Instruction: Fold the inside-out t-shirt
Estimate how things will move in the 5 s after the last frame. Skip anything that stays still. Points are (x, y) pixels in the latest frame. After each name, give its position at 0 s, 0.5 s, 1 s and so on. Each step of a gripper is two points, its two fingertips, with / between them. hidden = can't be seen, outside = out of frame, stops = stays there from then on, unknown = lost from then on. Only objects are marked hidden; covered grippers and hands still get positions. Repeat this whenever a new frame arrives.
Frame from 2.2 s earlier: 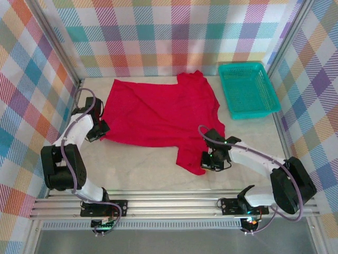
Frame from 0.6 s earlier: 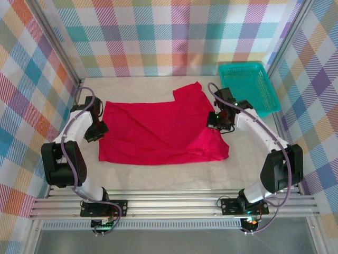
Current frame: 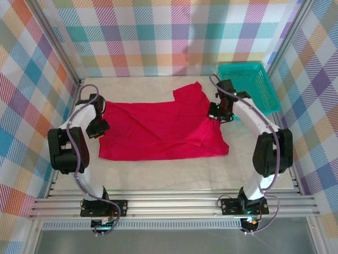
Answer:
robot's left gripper: (99, 137)/(99, 137) (91, 129)/(103, 124) (121, 137)/(130, 130) (122, 137)/(131, 131) (122, 136)/(131, 130) (122, 135)/(132, 129) (129, 136)/(138, 130) (125, 135)/(135, 129) (112, 105)/(121, 98) (107, 102)/(116, 96) (111, 104)/(111, 104)
robot's right gripper: (212, 117)/(212, 117) (202, 114)/(210, 116) (196, 141)/(204, 144) (197, 139)/(197, 140) (189, 120)/(189, 120) (184, 112)/(194, 114) (190, 131)/(201, 133) (189, 116)/(201, 119) (185, 87)/(198, 90) (187, 87)/(199, 90) (191, 88)/(191, 88)

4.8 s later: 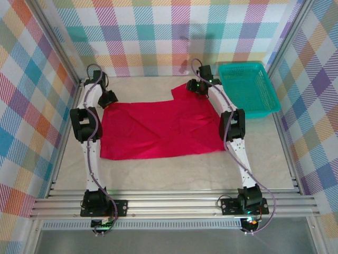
red t-shirt: (166, 126) (166, 126) (166, 125) (166, 126) (167, 126) (168, 134) (167, 140) (166, 140) (166, 140) (166, 139) (166, 136)
robot's left gripper: (108, 106)/(115, 103) (110, 104)/(110, 104) (109, 100)/(110, 100) (118, 111)/(118, 111) (119, 114)/(119, 114) (120, 125)/(120, 125) (117, 122)/(118, 122) (120, 109)/(120, 109) (120, 109)/(120, 109) (120, 109)/(120, 109) (116, 92)/(116, 92)
robot's right gripper: (188, 87)/(194, 89) (192, 88)/(193, 88) (192, 79)/(199, 80) (185, 94)/(199, 97) (186, 95)/(200, 99) (191, 119)/(205, 125) (192, 117)/(208, 122) (192, 95)/(202, 96) (192, 91)/(202, 92) (196, 97)/(198, 97) (197, 86)/(198, 86)

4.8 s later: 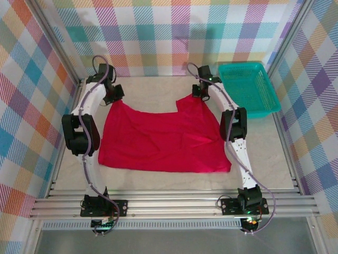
robot's left gripper: (118, 99)/(118, 99) (114, 99)/(114, 99) (110, 112)/(110, 112) (107, 129)/(107, 129) (99, 136)/(108, 132) (121, 125)/(129, 122) (123, 126)/(130, 123) (123, 128)/(130, 125) stops
robot's right gripper: (197, 94)/(197, 94) (200, 77)/(200, 77) (205, 107)/(205, 107) (209, 126)/(210, 126) (209, 135)/(219, 137) (204, 131)/(213, 134) (196, 128)/(205, 129) (192, 137)/(198, 137) (197, 137)/(197, 137) (191, 144)/(192, 144) (185, 159)/(189, 157)

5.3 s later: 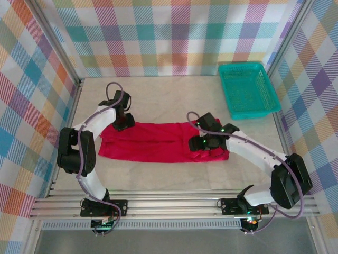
robot's left gripper: (125, 128)/(131, 126) (129, 129)/(135, 127) (129, 129)/(133, 127) (121, 131)/(125, 129) (123, 128)/(129, 124) (119, 139)/(125, 133) (101, 136)/(108, 129) (110, 126)/(118, 120) (108, 127)/(116, 122) (108, 127)/(116, 122) (126, 126)/(133, 121)
robot's right gripper: (192, 146)/(203, 145) (196, 149)/(208, 151) (203, 153)/(204, 154) (213, 161)/(213, 161) (205, 142)/(216, 144) (198, 137)/(208, 141) (202, 135)/(211, 140) (208, 128)/(225, 133) (204, 138)/(220, 142) (208, 140)/(210, 140) (222, 128)/(222, 129)

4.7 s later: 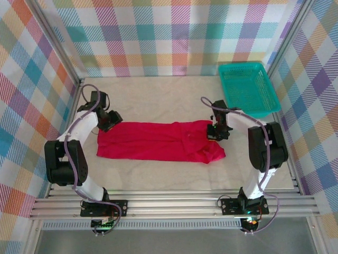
red t-shirt: (162, 141) (170, 138) (162, 137) (152, 139) (149, 139) (149, 139) (149, 139) (157, 138) stops
robot's left gripper: (112, 127)/(120, 122) (122, 127)/(129, 122) (112, 124)/(119, 118) (107, 130)/(113, 123) (108, 126)/(116, 119) (137, 128)/(145, 125) (141, 137)/(146, 135) (119, 143)/(119, 143) (122, 132)/(130, 128) (149, 120)/(156, 117) (147, 116)/(147, 116)
robot's right gripper: (211, 139)/(212, 139) (219, 120)/(220, 120) (168, 120)/(169, 120) (137, 128)/(140, 128) (137, 131)/(148, 128) (175, 125)/(183, 127) (167, 131)/(174, 133) (176, 136)/(183, 138) (170, 128)/(179, 130) (181, 133)/(190, 135) (176, 139)/(185, 141)

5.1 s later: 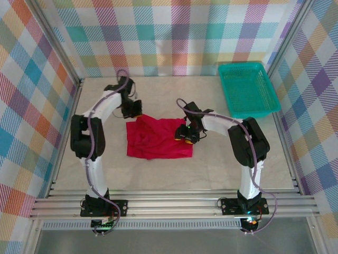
red t-shirt: (159, 138) (159, 139) (159, 139) (160, 139) (165, 141) (168, 143) (175, 144) stops
robot's left gripper: (140, 116)/(140, 116) (124, 122)/(131, 118) (135, 143)/(145, 139) (134, 149)/(134, 149) (131, 142)/(133, 141) (136, 128)/(143, 125) (152, 136)/(158, 133) (150, 119)/(161, 114) (145, 124)/(155, 119) (146, 126)/(154, 121) (148, 125)/(154, 119)
robot's right gripper: (177, 139)/(185, 142) (177, 137)/(187, 139) (171, 123)/(181, 125) (178, 128)/(186, 130) (187, 143)/(196, 146) (178, 126)/(187, 128) (187, 144)/(196, 147) (185, 124)/(199, 126) (180, 118)/(190, 120) (179, 118)/(188, 120) (179, 118)/(186, 120)

